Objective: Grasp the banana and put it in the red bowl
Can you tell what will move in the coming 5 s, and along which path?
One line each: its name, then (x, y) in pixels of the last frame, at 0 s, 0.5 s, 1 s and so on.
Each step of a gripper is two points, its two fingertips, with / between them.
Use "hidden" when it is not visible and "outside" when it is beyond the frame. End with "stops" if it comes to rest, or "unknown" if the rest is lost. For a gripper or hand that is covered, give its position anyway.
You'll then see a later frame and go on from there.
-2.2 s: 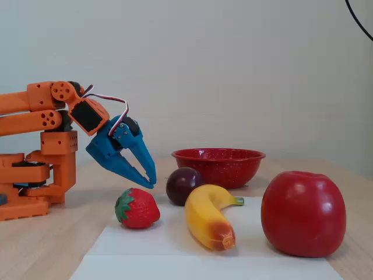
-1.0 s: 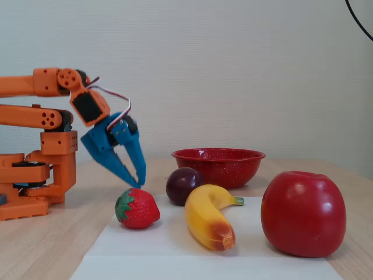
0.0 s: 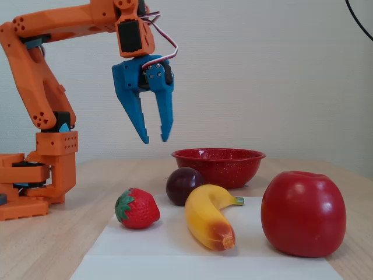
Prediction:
yellow banana: (210, 215) (210, 215) (210, 215) (210, 215) (210, 215) (210, 215) (211, 215) (214, 216) (216, 216) (220, 188) (228, 154)
blue gripper: (147, 143)/(164, 141) (153, 154)/(214, 145) (159, 177)/(248, 161) (175, 200)/(265, 181) (175, 216)/(266, 196) (175, 224)/(264, 203) (179, 224)/(259, 206) (185, 224)/(245, 211) (191, 223)/(232, 216) (194, 196)/(236, 188) (202, 164)/(244, 154)

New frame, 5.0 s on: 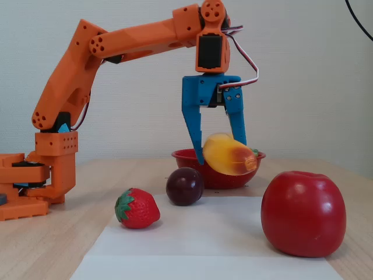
yellow banana: (228, 154) (235, 122) (225, 113) (212, 124) (227, 152) stops
blue gripper: (202, 164)/(244, 154) (210, 136)/(243, 123) (200, 127)/(227, 113) (184, 133)/(211, 119) (189, 141)/(222, 127) (191, 110)/(195, 107) (173, 75)/(176, 71) (147, 98)/(150, 93) (158, 131)/(160, 126) (182, 138)/(182, 132) (162, 175)/(165, 169)

